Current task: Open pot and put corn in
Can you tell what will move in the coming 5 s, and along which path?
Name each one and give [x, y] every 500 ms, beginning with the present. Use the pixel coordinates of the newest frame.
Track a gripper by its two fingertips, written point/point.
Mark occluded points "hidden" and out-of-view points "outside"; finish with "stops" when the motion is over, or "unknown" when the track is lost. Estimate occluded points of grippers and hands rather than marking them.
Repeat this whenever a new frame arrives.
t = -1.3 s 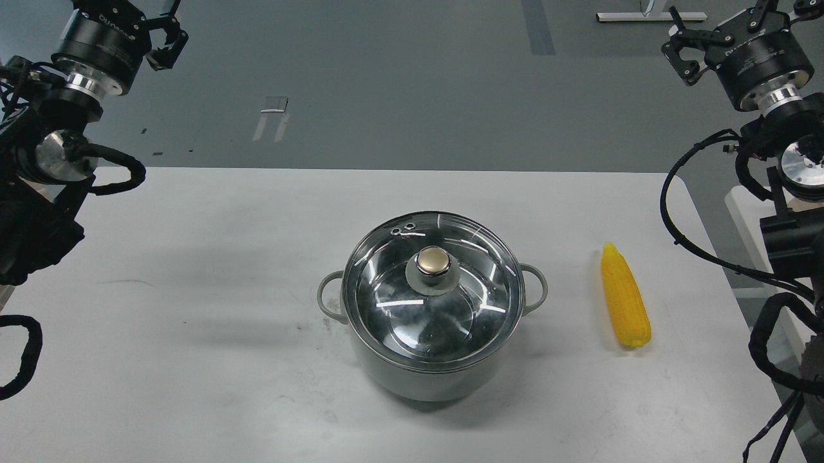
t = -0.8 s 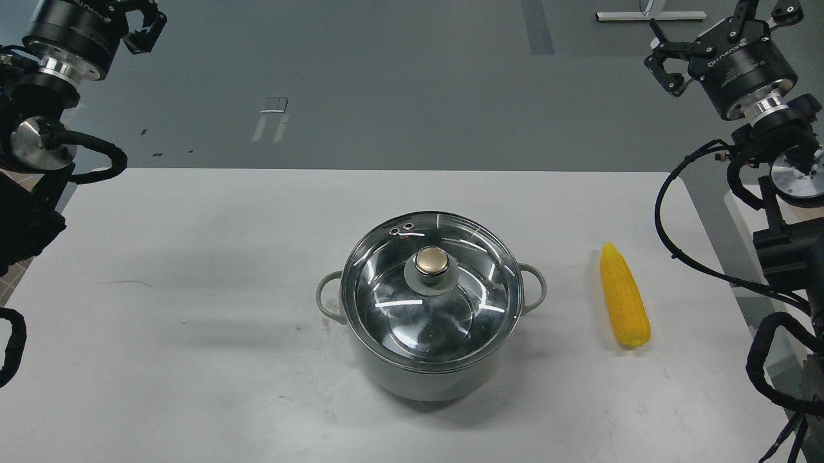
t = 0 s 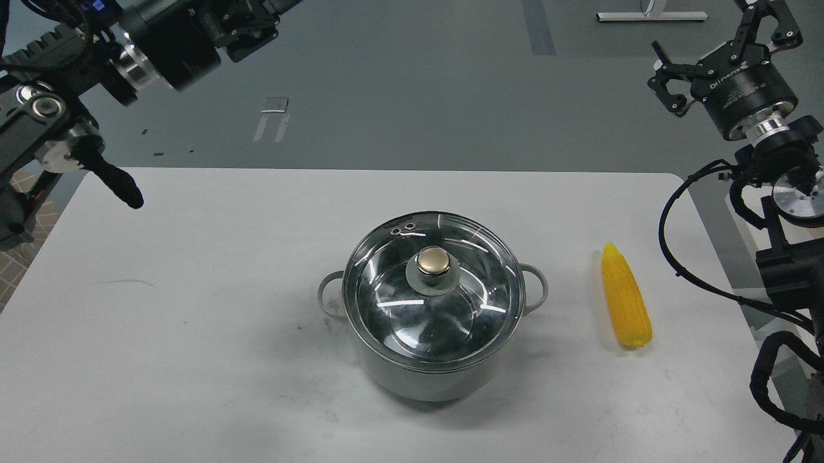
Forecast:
glass pot lid: [433, 289] [433, 289] [433, 289] [433, 289] [433, 289] [421, 254] [297, 218] [154, 240] [135, 302] [142, 306] [142, 306]
robot's left gripper: outside/[318, 5] [419, 174]/[392, 138] [447, 283]/[429, 236] [447, 274]/[431, 240] [447, 271]/[436, 249] [448, 251]/[439, 230] [288, 115]/[274, 101] [132, 225]/[115, 219] [144, 274]/[113, 267] [145, 265]/[105, 257] outside/[79, 45]
robot's right gripper: outside/[665, 42] [745, 2]/[674, 52] [743, 5]/[673, 54] [747, 11]/[677, 60] [747, 11]/[677, 60] [747, 10]/[677, 59] [754, 9]/[683, 59] [768, 6]/[695, 57] [769, 11]/[697, 62] [773, 31]/[707, 84] [744, 55]/[744, 109]

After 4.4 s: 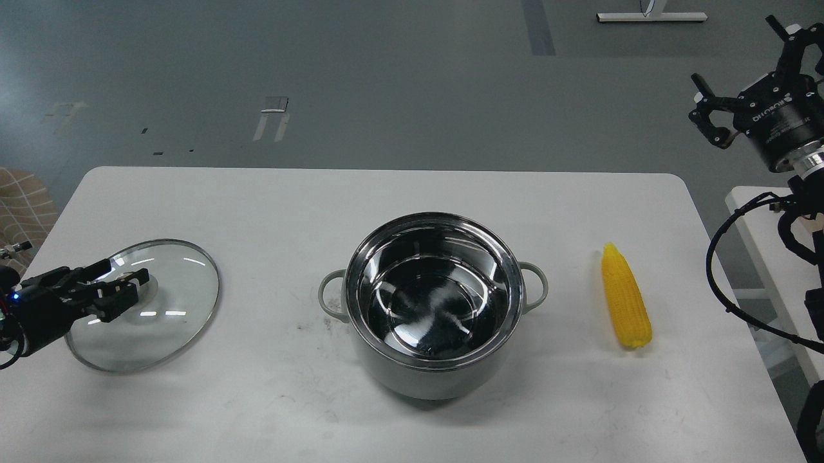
yellow corn cob: [626, 297] [626, 297] [626, 297] [628, 301] [627, 286] [601, 185] [512, 243] [444, 295] stops
robot's left gripper: [147, 273]/[107, 264] [89, 26]/[82, 64] outside outside outside outside outside outside outside outside outside
robot's right gripper: [774, 24]/[704, 76] [755, 47]/[743, 106] [643, 178]/[692, 183] [609, 280]/[647, 274] [605, 282]/[605, 282] [564, 146]/[564, 146] [426, 246]/[456, 233] [410, 262]/[455, 242] [469, 21]/[508, 50] outside outside

